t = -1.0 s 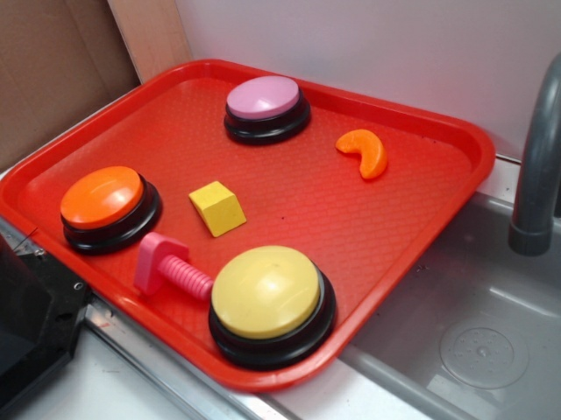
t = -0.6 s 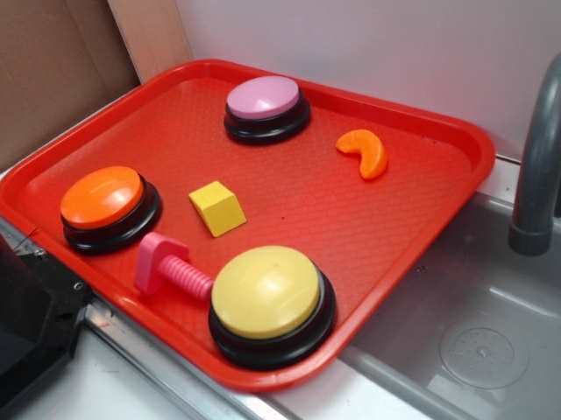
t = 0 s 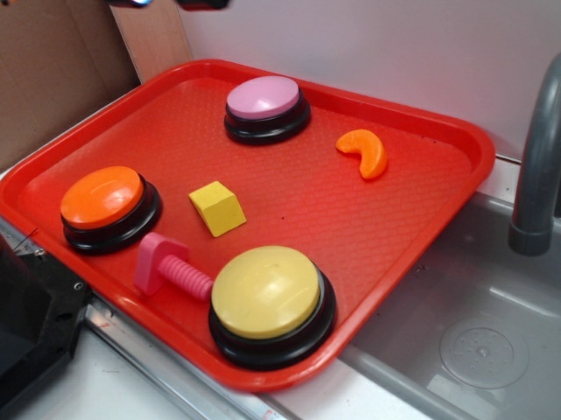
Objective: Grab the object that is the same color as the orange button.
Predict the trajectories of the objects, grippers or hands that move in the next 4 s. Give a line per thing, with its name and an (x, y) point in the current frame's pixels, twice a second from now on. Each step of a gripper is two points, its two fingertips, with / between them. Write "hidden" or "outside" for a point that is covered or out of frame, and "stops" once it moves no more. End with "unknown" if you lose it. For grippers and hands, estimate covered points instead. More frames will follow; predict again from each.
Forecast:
orange toy fruit slice: (366, 150) (366, 150) (366, 150) (366, 150) (368, 150) (369, 149) (370, 149) (329, 110) (296, 73)
robot's right gripper: (156, 21)/(214, 21) (279, 104)/(348, 108) (326, 151)/(397, 148) (344, 168)/(413, 164) (349, 174)/(409, 172) (359, 173)/(397, 171) (357, 175)/(395, 173) (321, 125)/(360, 124) (249, 65)/(285, 64)

